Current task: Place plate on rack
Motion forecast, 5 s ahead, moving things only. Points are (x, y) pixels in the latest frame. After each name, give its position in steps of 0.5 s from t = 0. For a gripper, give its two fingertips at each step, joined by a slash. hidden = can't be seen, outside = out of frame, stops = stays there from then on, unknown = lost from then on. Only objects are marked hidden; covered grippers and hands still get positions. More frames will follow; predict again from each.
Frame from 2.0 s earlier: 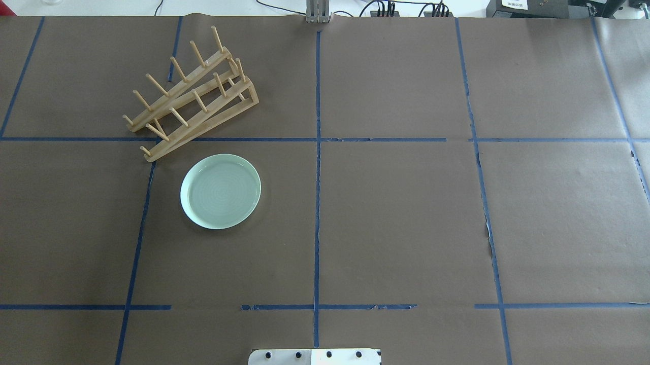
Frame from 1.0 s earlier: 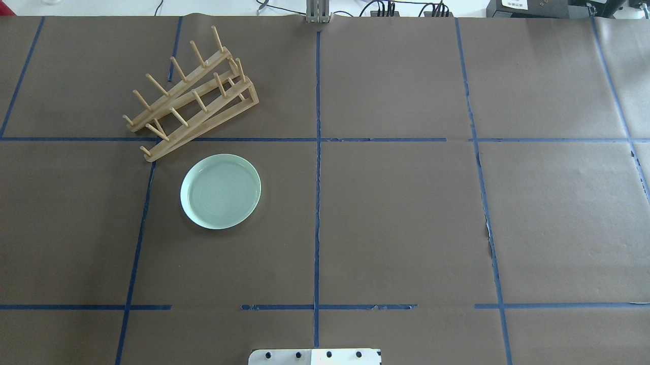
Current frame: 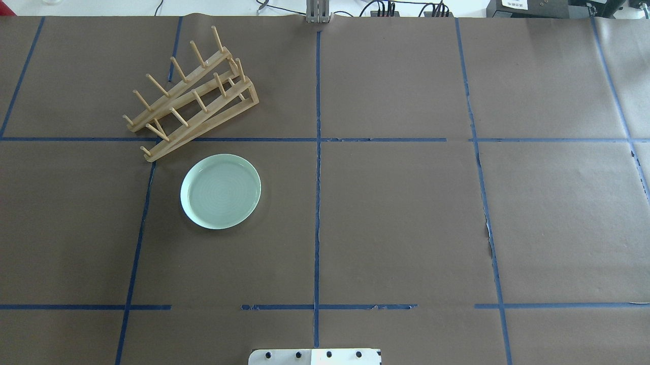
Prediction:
pale green plate: (220, 192) (220, 192) (220, 192) (220, 192) (220, 192) (220, 192) (221, 189) (219, 164) (217, 135) (214, 79) (202, 37)
robot's left gripper: outside (82, 155)/(122, 144) (193, 173)/(233, 164) (238, 183)/(273, 174) (244, 187)/(275, 179) (251, 186)/(268, 182) (258, 183)/(260, 182) (257, 158)/(259, 158) (249, 117)/(250, 117) (226, 36)/(227, 35) outside

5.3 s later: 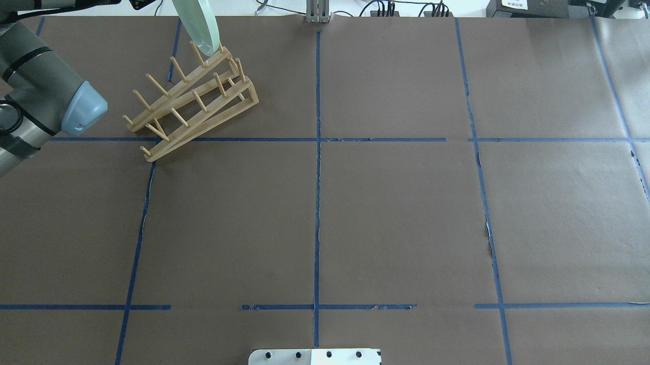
pale green plate: (195, 10) (199, 3) (209, 15) (211, 33) (212, 45) (213, 51) stops
robot's left gripper: outside outside outside (213, 7)/(214, 6) (212, 24)/(213, 23) (213, 32)/(214, 31) (214, 31)/(215, 29) (200, 29)/(214, 1) (128, 15)/outside outside/(35, 39) outside

